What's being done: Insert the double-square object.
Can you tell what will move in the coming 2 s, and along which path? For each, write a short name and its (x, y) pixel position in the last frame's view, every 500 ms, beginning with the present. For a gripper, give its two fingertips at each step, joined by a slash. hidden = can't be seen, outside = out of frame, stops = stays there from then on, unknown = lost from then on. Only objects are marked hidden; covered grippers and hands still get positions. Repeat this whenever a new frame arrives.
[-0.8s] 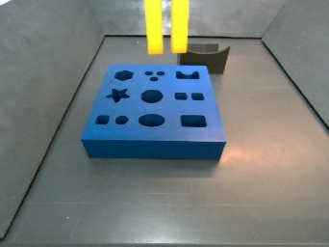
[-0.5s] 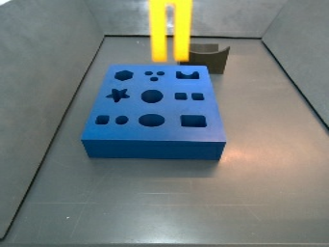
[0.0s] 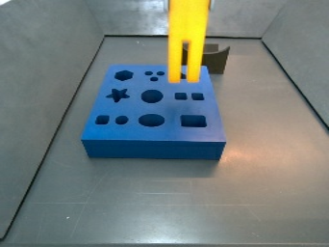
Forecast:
yellow double-square peg: (187, 31) (203, 46) (197, 51) (196, 64) (198, 81)
robot gripper: (167, 11)/(211, 11) (186, 32)/(226, 32) (180, 38)/(221, 39) (179, 51)/(218, 52) (181, 69)/(218, 71)

